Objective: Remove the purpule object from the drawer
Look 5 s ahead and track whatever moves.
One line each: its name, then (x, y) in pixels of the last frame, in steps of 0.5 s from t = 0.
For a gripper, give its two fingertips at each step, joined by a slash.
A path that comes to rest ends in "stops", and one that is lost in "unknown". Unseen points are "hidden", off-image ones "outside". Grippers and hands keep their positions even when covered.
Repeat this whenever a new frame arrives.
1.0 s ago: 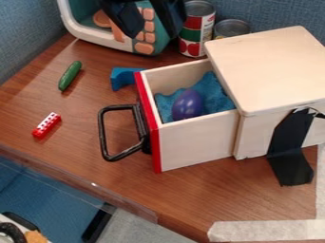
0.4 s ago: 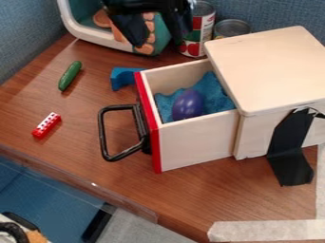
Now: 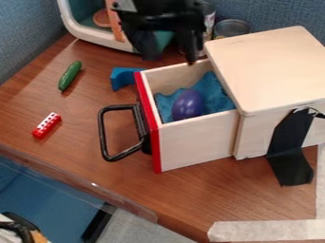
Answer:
purple egg: (188, 107) (188, 107) (188, 107) (188, 107) (183, 107) (176, 108) (162, 93) (133, 56) hidden hidden hidden
wooden drawer with red front: (186, 115) (186, 115) (186, 115) (186, 115) (182, 115) (178, 116) stops
black robot gripper: (152, 59)/(191, 63) (153, 76)/(195, 80) (155, 89)/(198, 93) (159, 98)/(200, 101) (160, 103)/(197, 105) (160, 106)/(194, 109) (146, 92)/(181, 95) (115, 55)/(151, 58) (72, 53)/(97, 54) (27, 59)/(37, 58) (0, 70)/(4, 67)

